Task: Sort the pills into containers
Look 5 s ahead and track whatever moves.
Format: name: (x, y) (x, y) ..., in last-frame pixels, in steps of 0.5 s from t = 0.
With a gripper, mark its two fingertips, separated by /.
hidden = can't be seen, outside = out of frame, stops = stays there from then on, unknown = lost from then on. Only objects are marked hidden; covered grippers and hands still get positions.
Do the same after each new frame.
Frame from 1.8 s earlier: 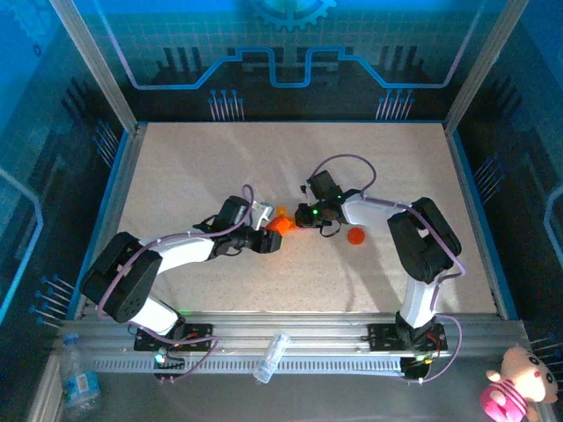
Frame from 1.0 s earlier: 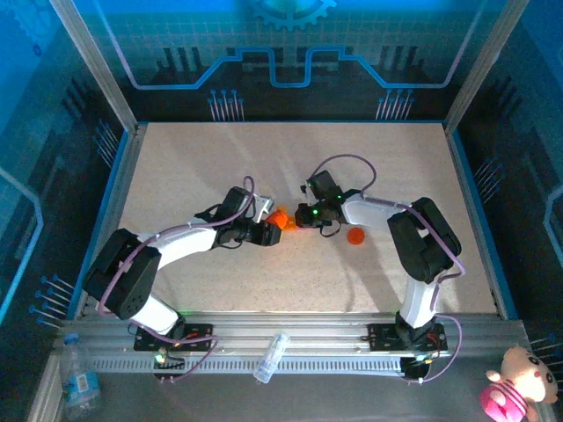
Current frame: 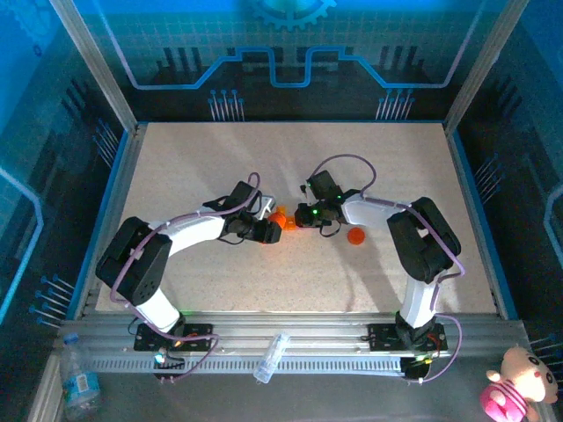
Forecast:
orange pill bottle: (272, 225) (271, 225) (271, 225) (271, 225) (272, 225) (274, 224) (274, 216) (274, 205) (273, 198) stops
robot's left gripper: (266, 231)/(278, 234) (265, 231)/(278, 234) (264, 230)/(277, 233) (265, 230)/(278, 233) (267, 230)/(279, 234) (268, 232)/(280, 236) (271, 221)/(282, 226) (276, 205)/(286, 212) (278, 194)/(287, 205) stops
robot's right gripper: (299, 218)/(301, 218) (299, 218)/(301, 218) (298, 218)/(301, 218) (298, 218)/(301, 218) (298, 217)/(301, 218) (297, 217)/(301, 218) (298, 200)/(306, 201) (322, 197)/(341, 201) (344, 222)/(371, 226) (346, 237)/(371, 238) (349, 235)/(367, 235)

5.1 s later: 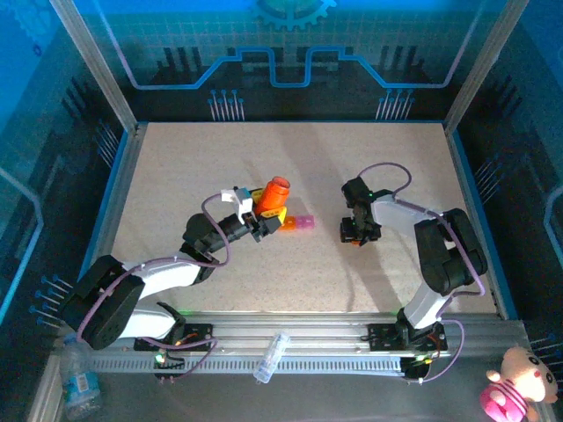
orange pill bottle: (272, 197) (274, 200) (282, 208) (291, 215) (296, 217) (297, 218) (297, 221) (297, 218) (296, 215) stops
orange bottle cap: (355, 236) hidden (325, 184) (318, 195) (314, 201) (312, 205) (312, 209) (310, 206) (308, 203) (307, 200) (307, 198)
robot's left gripper: (276, 192)/(285, 205) (276, 194)/(285, 207) (285, 203)/(294, 217) (293, 209)/(301, 223) (302, 210)/(308, 225) (302, 212)/(308, 227) (303, 214)/(308, 229) (302, 215)/(307, 230) (296, 210)/(303, 224) (294, 205)/(302, 219) (294, 205)/(303, 219)
robot's right gripper: (350, 235)/(366, 235) (345, 215)/(359, 215) (326, 183)/(338, 183) (317, 198)/(326, 196) (314, 206)/(322, 204) (312, 208)/(320, 206) (311, 212)/(319, 211) (310, 213)/(318, 212) (304, 207)/(313, 208) (300, 201)/(312, 202) (299, 199)/(311, 201)

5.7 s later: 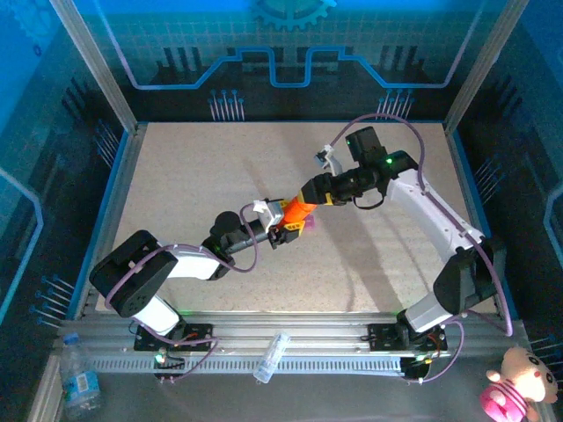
orange pill bottle: (296, 210) (296, 209) (296, 208) (296, 207) (295, 209) (294, 207) (294, 204) (295, 198) stops
orange bottle cap: (308, 196) (308, 195) (307, 194) (307, 193) (305, 194) (303, 192) (303, 189) (304, 183) (305, 178) stops
robot's left gripper: (297, 204)/(305, 219) (296, 202)/(304, 216) (296, 201)/(304, 216) (296, 201)/(304, 215) (295, 203)/(304, 217) (292, 201)/(302, 214) (293, 196)/(303, 210) (299, 193)/(308, 205) (304, 190)/(312, 202) stops
robot's right gripper: (300, 197)/(313, 199) (300, 194)/(315, 196) (300, 191)/(314, 192) (302, 192)/(313, 193) (299, 194)/(312, 193) (296, 190)/(311, 192) (297, 180)/(317, 182) (316, 170)/(335, 169) (308, 167)/(325, 166) (301, 172)/(317, 172) (302, 174)/(310, 173)

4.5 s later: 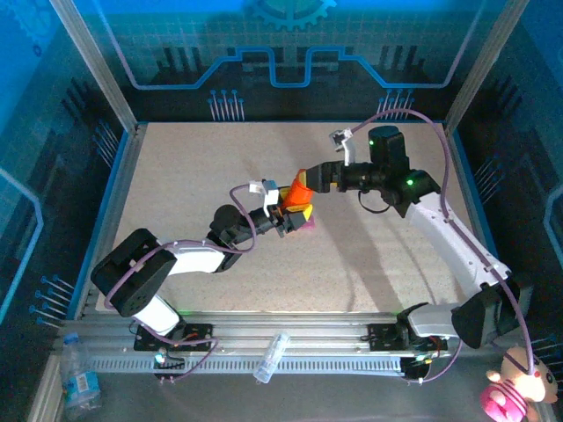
orange pill bottle: (297, 194) (297, 194) (297, 197) (294, 196) (294, 195) (295, 195) (296, 198) (297, 201) (297, 205) stops
orange bottle cap: (305, 178) (305, 178) (306, 180) (299, 180) (298, 179) (297, 178) (298, 182) (299, 186) (299, 190) (303, 190) (307, 191)
robot's right gripper: (301, 172)/(317, 172) (302, 174)/(310, 173) (302, 178)/(312, 177) (294, 176)/(305, 178) (292, 172)/(303, 175) (294, 171)/(305, 176) (290, 172)/(302, 176) (289, 180)/(301, 180) (296, 185)/(307, 185) (303, 186)/(315, 187) (306, 185)/(317, 187)

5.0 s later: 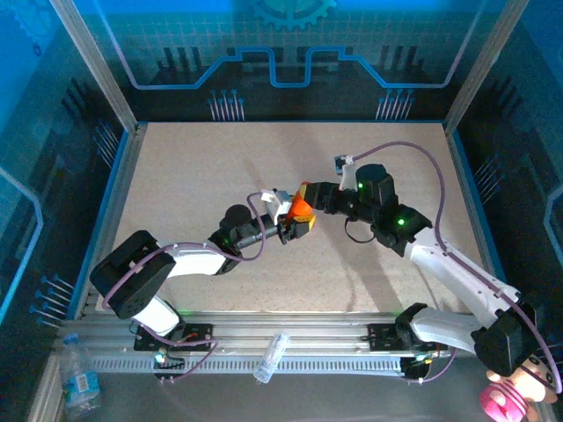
robot's right gripper: (307, 185)/(317, 187) (306, 185)/(317, 186) (310, 184)/(332, 186) (326, 167)/(347, 168) (316, 178)/(337, 177) (307, 188)/(327, 186) (310, 189)/(320, 187) (305, 191)/(317, 190) (303, 188)/(315, 191) (299, 186)/(323, 191) (313, 185)/(336, 181)

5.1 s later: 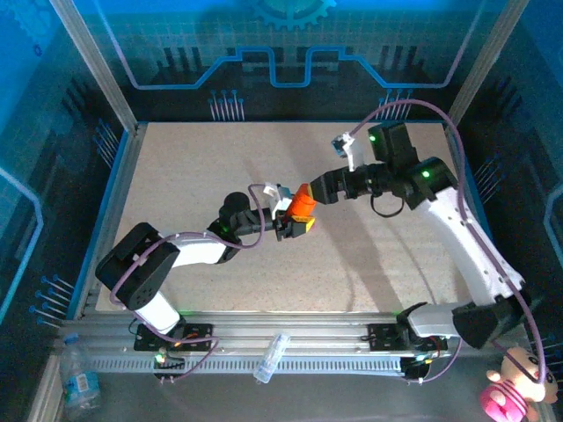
robot's right gripper: (311, 185)/(333, 180) (307, 196)/(326, 189) (306, 197)/(322, 191) (307, 196)/(317, 193) (302, 194)/(312, 196) (307, 184)/(327, 190) (312, 191)/(331, 182) (306, 197)/(322, 188) (307, 195)/(317, 190) (303, 191)/(316, 192) (308, 182)/(330, 186)

